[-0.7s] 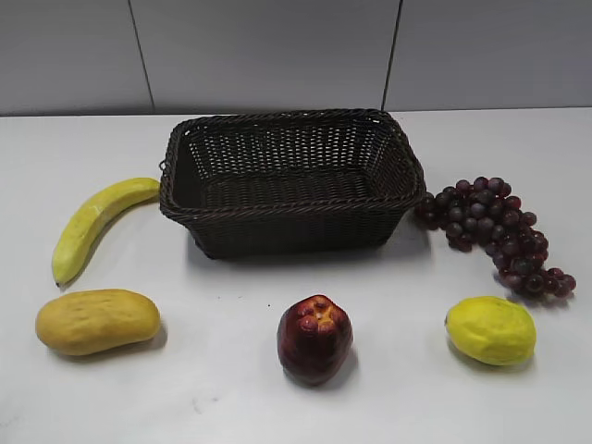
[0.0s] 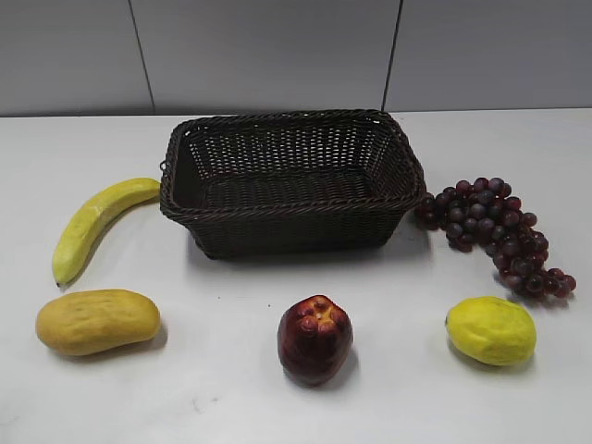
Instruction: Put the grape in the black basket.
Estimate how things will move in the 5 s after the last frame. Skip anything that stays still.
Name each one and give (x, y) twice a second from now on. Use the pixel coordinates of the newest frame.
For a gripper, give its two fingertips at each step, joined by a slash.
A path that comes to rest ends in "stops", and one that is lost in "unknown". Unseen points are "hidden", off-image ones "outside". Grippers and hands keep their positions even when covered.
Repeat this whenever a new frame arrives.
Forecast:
bunch of dark purple grapes: (496, 234) (496, 234) (496, 234) (496, 234) (498, 237) (499, 189) (497, 105) (447, 77) (313, 146) (307, 186) (308, 188)
robot's right gripper: outside outside outside (548, 204)/(590, 174) (509, 222)/(540, 190) (501, 235)/(518, 215) (527, 151)/(539, 135) outside (308, 135)/(311, 116) (299, 178)/(307, 132) (363, 88)/(392, 51)

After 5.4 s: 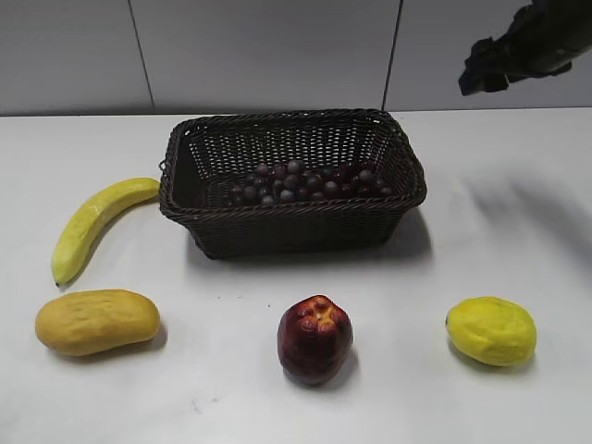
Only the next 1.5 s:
robot's right gripper: (464, 81)/(505, 70) (550, 141)/outside outside outside

